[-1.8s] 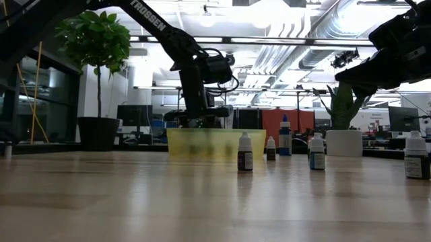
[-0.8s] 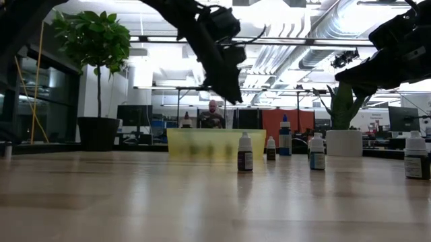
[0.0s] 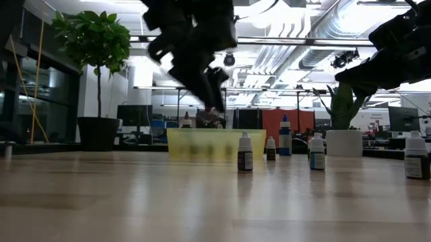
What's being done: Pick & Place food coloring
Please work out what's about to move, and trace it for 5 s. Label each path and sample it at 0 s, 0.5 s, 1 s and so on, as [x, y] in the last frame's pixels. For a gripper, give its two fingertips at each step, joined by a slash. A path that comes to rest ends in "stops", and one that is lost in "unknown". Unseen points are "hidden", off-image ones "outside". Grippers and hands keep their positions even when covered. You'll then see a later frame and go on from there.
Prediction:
small purple food coloring bottle: [245, 153] [245, 153] [245, 153] [245, 153] [245, 153] [246, 152] [249, 149] [264, 114] [236, 114] [230, 119] [224, 125]
robot's left gripper: [224, 112]/[214, 109] [237, 114]/[224, 112] [249, 128]/[237, 129] [245, 138]/[232, 140] [253, 152]/[241, 155] [252, 151]/[242, 153] [253, 148]/[249, 148] [266, 111]/[266, 109] [236, 111]/[238, 110] [220, 114]/[223, 114] [219, 127]/[222, 127]

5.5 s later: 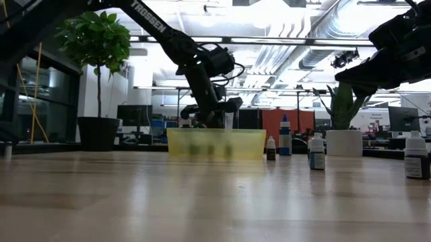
small purple food coloring bottle: [219, 130] [218, 131] [220, 127] [222, 122] [239, 125] [248, 128] [250, 128] [247, 123] [243, 127] [242, 134] [242, 139]
robot's left gripper: [219, 135]/[222, 135] [219, 135]/[222, 135] [220, 129]/[223, 129] [223, 120]/[225, 120] [243, 115]/[246, 115] [252, 126]/[254, 126] [251, 128]/[253, 128] [251, 121]/[254, 121] [243, 123]/[246, 122] [245, 134]/[248, 133] [242, 136]/[245, 136]

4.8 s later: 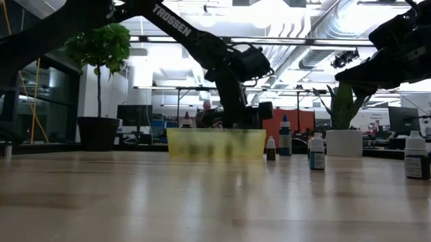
small brown food coloring bottle: [271, 149] [271, 149] [271, 149] [271, 149] [271, 149] [271, 149] [271, 149] [271, 149] [269, 148] [256, 132] [232, 114]
robot's left gripper: [242, 137]/[245, 137] [240, 136]/[247, 136] [239, 136]/[248, 136] [252, 121]/[260, 121] [277, 114]/[282, 113] [264, 140]/[266, 141] [272, 142]/[273, 144] [274, 146]/[275, 147] [275, 149]/[275, 150] [262, 129]/[263, 130] [233, 116]/[235, 116]

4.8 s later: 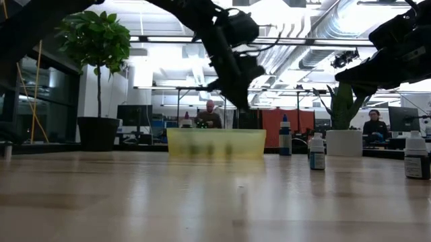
small brown food coloring bottle: [244, 111] [213, 118] [206, 130] [207, 140] [206, 144] [205, 146] stops
robot's left gripper: [246, 113]/[247, 113] [214, 119]/[216, 119] [207, 132]/[208, 132] [213, 139]/[214, 139] [213, 143]/[217, 144] [211, 143]/[217, 144] [214, 118]/[219, 119] [250, 93]/[256, 89] [290, 107]/[296, 105] [307, 123]/[316, 121] [306, 138]/[315, 138]

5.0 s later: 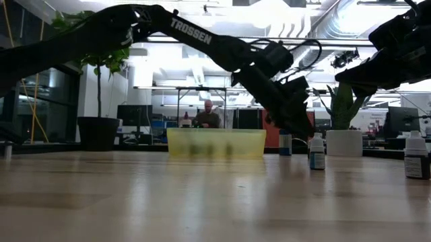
small dark food coloring bottle: [312, 149] [312, 149] [312, 149] [309, 144] [294, 116] [263, 112] [252, 120] [249, 130] [249, 139] stops
robot's left gripper: [306, 138]/[315, 138] [310, 146]/[320, 146] [312, 146]/[318, 147] [313, 146]/[314, 146] [294, 116]/[296, 116] [264, 110]/[266, 109] [254, 117]/[256, 117] [250, 127]/[251, 127] [246, 138]/[248, 138] [247, 139]/[249, 139] [248, 141]/[250, 140]

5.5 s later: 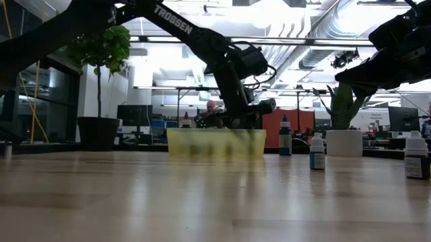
tall blue food coloring bottle: [285, 136] [285, 136] [285, 136] [285, 136] [285, 136] [285, 136] [285, 137] [287, 136] [283, 129] [263, 119] [247, 110]
robot's left gripper: [245, 141]/[253, 140] [258, 112]/[265, 111] [273, 105]/[279, 102] [284, 108]/[296, 101] [278, 117]/[291, 112] [281, 125]/[294, 121] [282, 132]/[296, 128] [287, 130]/[293, 128] [286, 117]/[290, 115] [268, 93]/[273, 91] [241, 105]/[246, 104]

